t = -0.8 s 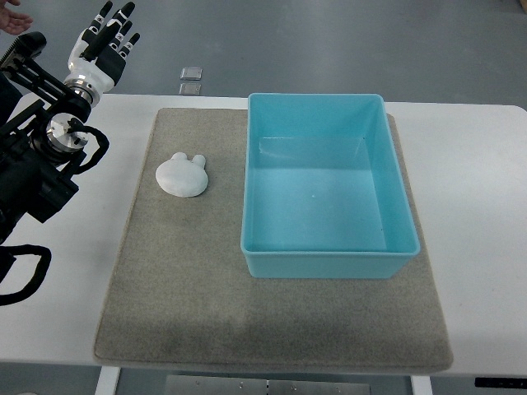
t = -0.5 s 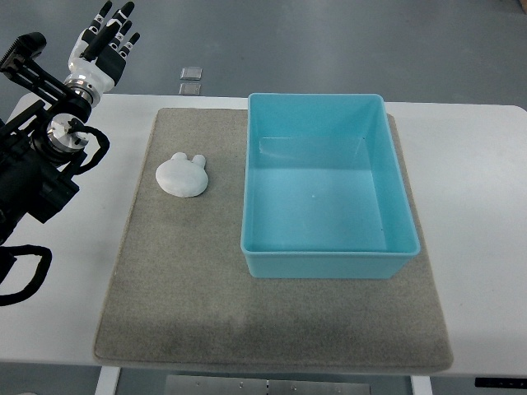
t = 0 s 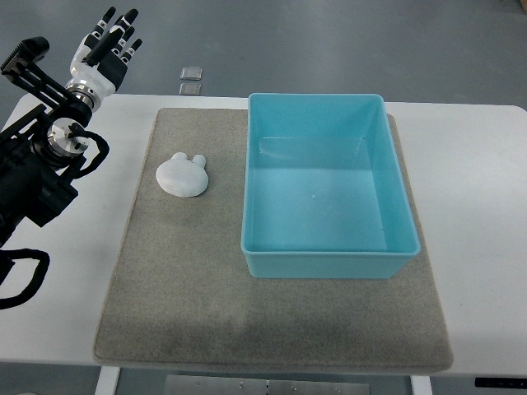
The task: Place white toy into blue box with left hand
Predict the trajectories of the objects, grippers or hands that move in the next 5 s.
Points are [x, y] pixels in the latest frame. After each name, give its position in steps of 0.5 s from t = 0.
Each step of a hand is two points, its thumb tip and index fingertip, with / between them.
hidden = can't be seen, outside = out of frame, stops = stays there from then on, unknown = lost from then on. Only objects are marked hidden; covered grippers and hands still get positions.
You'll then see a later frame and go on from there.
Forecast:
white plush bunny toy: [182, 175] [182, 175] [182, 175] [182, 175] [182, 175] [182, 175] [182, 175] [182, 175] [181, 178] [185, 164] [201, 128]
black and white robot hand: [135, 11]/[113, 8] [161, 25]/[137, 13] [186, 45]/[161, 18] [190, 95]/[183, 47] [180, 150]/[197, 89] [165, 184]/[198, 131] [174, 197]/[212, 147] [176, 198]/[214, 152] [180, 192]/[201, 165] [186, 174]/[201, 152] [203, 138]/[216, 114]

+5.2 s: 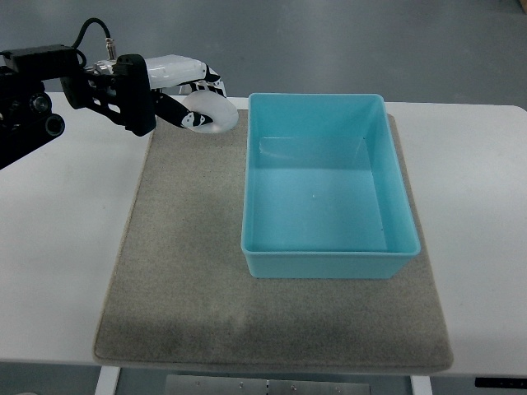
white plush bunny toy: [209, 110] [259, 128] [289, 159] [298, 186] [301, 182] stops
black and white robot hand: [212, 120]/[225, 95] [260, 141]/[277, 114] [282, 160]/[309, 125] [274, 166]/[312, 116] [250, 131]/[273, 75] [214, 76]/[211, 11] [181, 27]/[152, 2] [167, 10]/[123, 0] [156, 4]/[124, 0] [152, 5]/[127, 0] [153, 8]/[130, 2]

